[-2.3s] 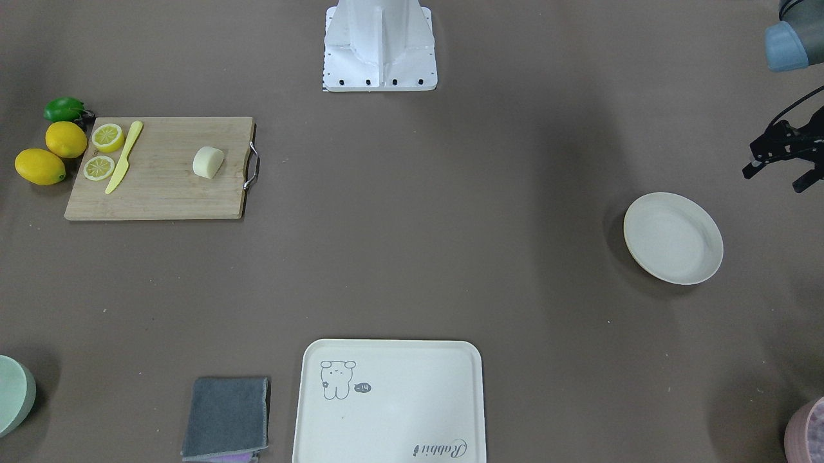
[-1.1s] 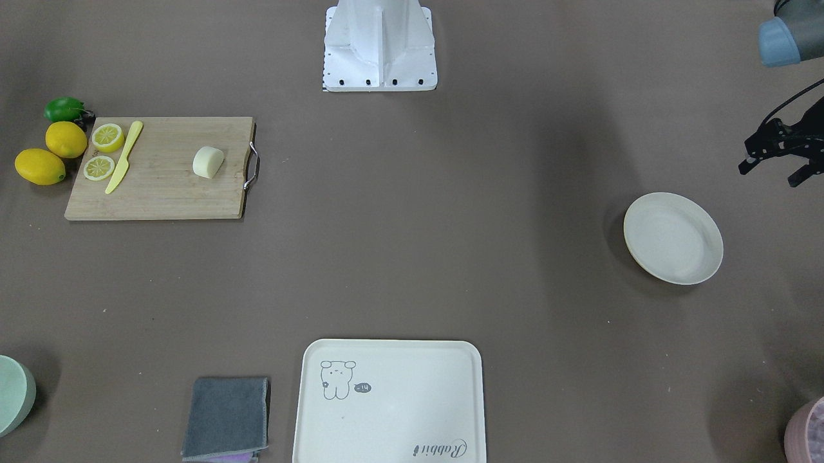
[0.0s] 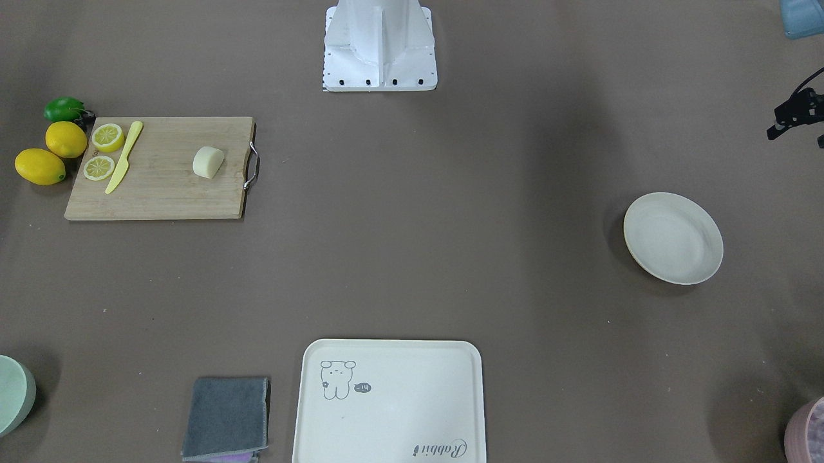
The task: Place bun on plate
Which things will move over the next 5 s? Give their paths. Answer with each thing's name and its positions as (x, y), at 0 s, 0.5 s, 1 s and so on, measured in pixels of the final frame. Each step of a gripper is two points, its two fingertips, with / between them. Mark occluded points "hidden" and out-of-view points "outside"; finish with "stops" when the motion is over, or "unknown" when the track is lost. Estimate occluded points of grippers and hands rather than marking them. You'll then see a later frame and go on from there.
robot's left gripper: (819, 144)/(772, 136) outside/(784, 136) outside/(790, 138) outside/(807, 138) outside/(820, 137) outside/(823, 137) outside/(823, 137) outside/(823, 138) outside/(823, 139) outside/(823, 141) outside/(807, 177)

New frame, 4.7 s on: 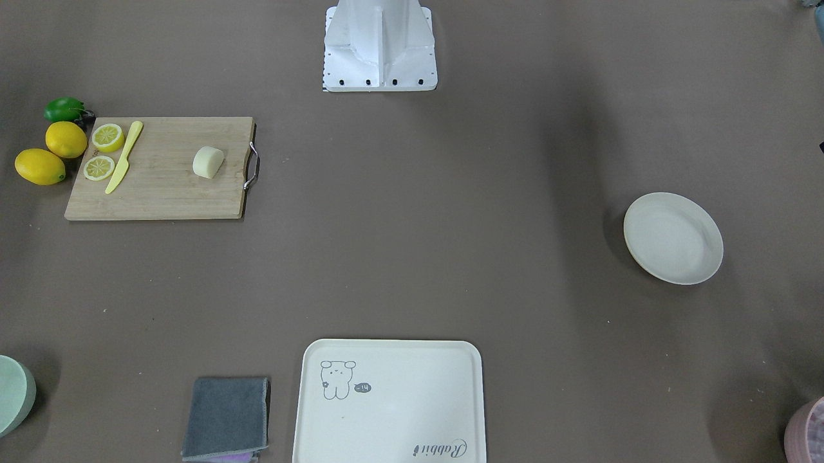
white round plate: (673, 238) (673, 238) (673, 238) (673, 238) (660, 238) (643, 239) (513, 224) (413, 211) (376, 204) (374, 199) (375, 195)
robot's left gripper: outside (814, 203)/(770, 201) (749, 233)/(710, 231) (738, 236)/(705, 235) (717, 237)/(714, 237) (695, 234)/(692, 234) (572, 215)/(570, 215) (449, 200)/(447, 200) (427, 197)/(426, 197) (422, 190)/(420, 190) (422, 187)/(420, 187)
robot's right gripper: outside outside outside outside outside outside outside (111, 162)/(64, 162) (181, 158)/(138, 155) (214, 157)/(172, 151) (224, 159)/(184, 152)

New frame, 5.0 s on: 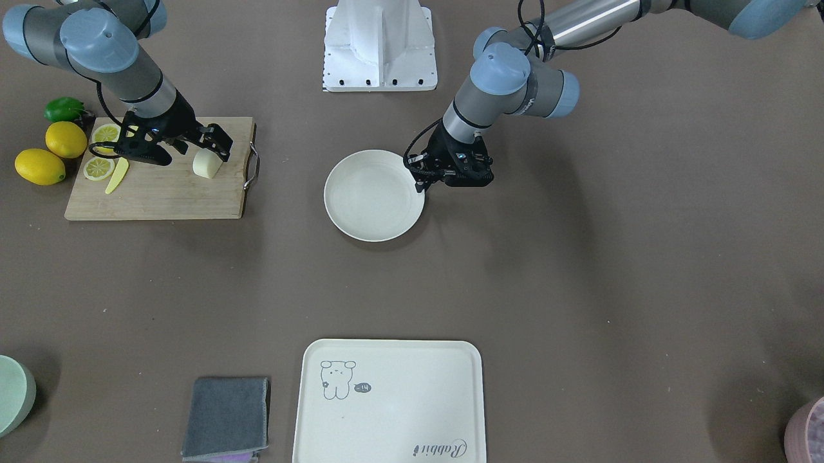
pale steamed bun: (207, 162) (208, 162) (209, 162) (245, 164) (281, 166) (325, 173) (381, 188) (377, 189) stops
robot's left gripper: (422, 187)/(420, 187) (426, 186)/(424, 186) (427, 186)/(422, 186) (442, 176)/(406, 174) (474, 171)/(436, 166) (529, 175)/(491, 169) (540, 174)/(502, 169) (538, 173)/(500, 167) (536, 172)/(498, 166) (550, 174)/(512, 169) (655, 179)/(614, 171)
robot's right gripper: (224, 159)/(184, 152) (225, 160)/(190, 154) (220, 161)/(200, 158) (219, 162)/(213, 161) (253, 165)/(246, 165) (347, 166)/(339, 165) (384, 183)/(376, 183) (377, 186)/(369, 186) (376, 187)/(362, 188) (368, 177)/(324, 181) (229, 190)/(177, 197)

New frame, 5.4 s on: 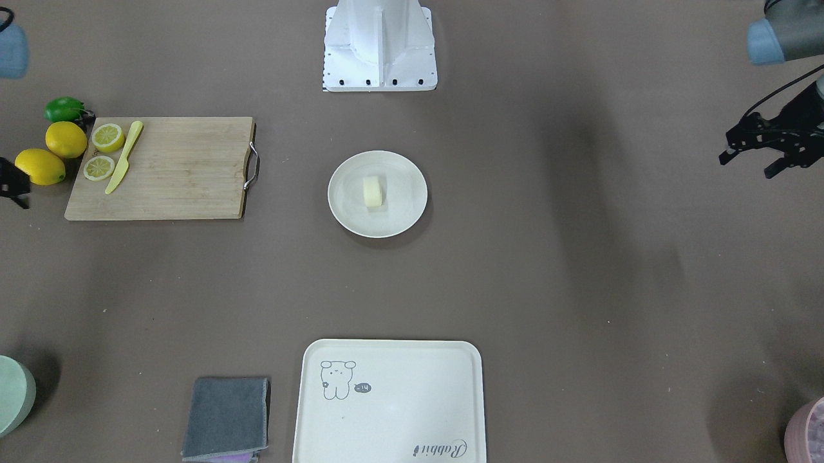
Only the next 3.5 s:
robot's left gripper: (763, 175)/(720, 162) (809, 167)/(766, 157) outside/(788, 146) outside/(816, 141) outside/(795, 142) outside/(791, 141) outside/(795, 140) outside/(800, 141)
robot's right gripper: (29, 204)/outside outside outside stops

